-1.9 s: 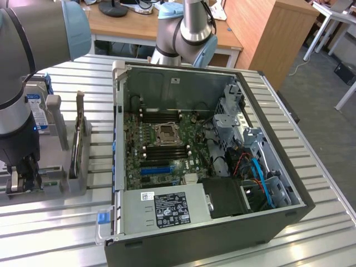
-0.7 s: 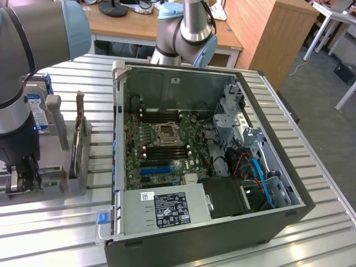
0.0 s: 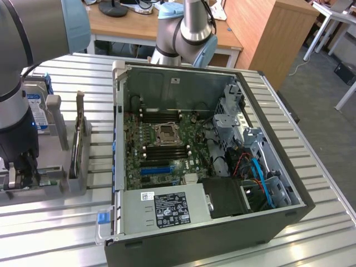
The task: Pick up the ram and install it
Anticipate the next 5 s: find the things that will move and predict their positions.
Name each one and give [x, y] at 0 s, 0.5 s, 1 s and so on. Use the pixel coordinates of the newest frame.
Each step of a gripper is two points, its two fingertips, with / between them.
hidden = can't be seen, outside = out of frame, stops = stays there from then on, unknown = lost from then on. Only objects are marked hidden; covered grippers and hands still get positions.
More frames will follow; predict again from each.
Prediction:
green RAM stick: [26, 186] [25, 184] [23, 181] [22, 177] [20, 174] [17, 168] [13, 161] [10, 155] [7, 148] [3, 142] [1, 135]
black robot gripper: [31, 186]/[33, 184] [30, 183]/[32, 180] [29, 180]/[31, 177] [28, 176]/[29, 173] [26, 172]/[28, 169] [23, 166]/[25, 163] [20, 159]/[21, 156] [17, 153]/[18, 150] [13, 146]/[15, 144] [10, 140]/[12, 137] [8, 134]/[9, 131]

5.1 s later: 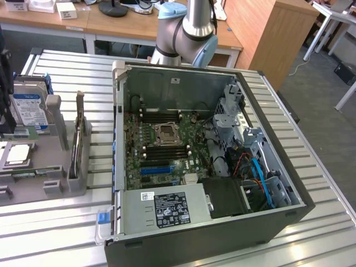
green RAM stick: [0, 134] [0, 127] [0, 121] [0, 113] [0, 106] [0, 102] [0, 98] [0, 98] [0, 98] [0, 98] [5, 99]
black robot gripper: [7, 133]/[9, 130] [4, 126]/[6, 124] [1, 119]/[3, 117] [0, 113]/[0, 111] outside outside outside outside outside outside [16, 98]/[18, 95]

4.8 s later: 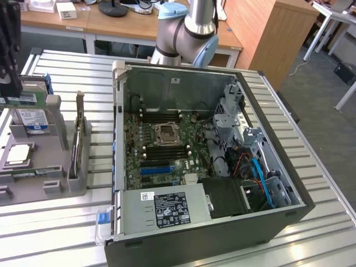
green RAM stick: [1, 98] [12, 99] [23, 99] [33, 100] [43, 100] [53, 100] [63, 100] [73, 100] [82, 101] [92, 101] [101, 101]
black robot gripper: [12, 97]/[13, 95] [23, 98]/[24, 95] [34, 98]/[36, 95] [45, 98]/[47, 96] [56, 98]/[57, 96] [67, 99]/[68, 96] [77, 99]/[79, 96] [87, 99]/[88, 97] [97, 100]/[98, 97] [106, 100]/[107, 97] [115, 100]/[115, 97]

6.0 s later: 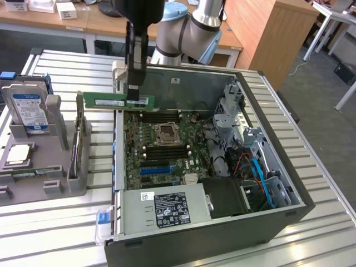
green RAM stick: [119, 102] [128, 102] [136, 102] [144, 102] [150, 102] [156, 103] [163, 103] [169, 103] [175, 103] [179, 103] [182, 103]
black robot gripper: [132, 101]/[133, 98] [141, 101]/[142, 98] [149, 101]/[150, 98] [157, 101]/[157, 98] [164, 101]/[164, 99] [170, 102]/[170, 99] [176, 102]/[176, 99] [182, 102]/[182, 99] [188, 102]/[188, 99] [192, 102]/[192, 100] [195, 102]/[194, 100]

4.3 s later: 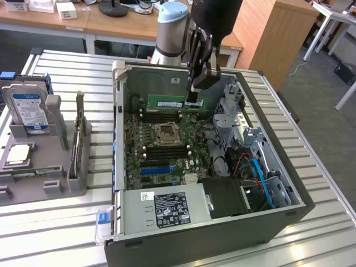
green RAM stick: [178, 103] [181, 103] [183, 103] [181, 98] [179, 91] [178, 87] [177, 86] [177, 85] [176, 88] [175, 92] [174, 95]
black robot gripper: [191, 102]/[191, 100] [194, 102]/[193, 100] [195, 101]/[195, 99] [194, 97]/[193, 94] [191, 90]/[190, 87] [190, 86]/[189, 84] [189, 84]/[188, 82] [188, 83]/[187, 81] [187, 87]/[187, 85] [187, 91]/[186, 89] [186, 95]/[185, 92]

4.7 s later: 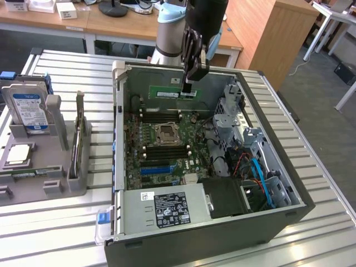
green RAM stick: [175, 93] [174, 96] [174, 99] [173, 102] [173, 104] [173, 106] [173, 107] [175, 107] stops
black robot gripper: [186, 93]/[186, 91] [186, 96]/[185, 93] [185, 98]/[185, 96] [185, 101]/[184, 99] [184, 104]/[184, 101] [184, 105]/[183, 103] [184, 106]/[183, 104] [186, 106]/[185, 104] stops

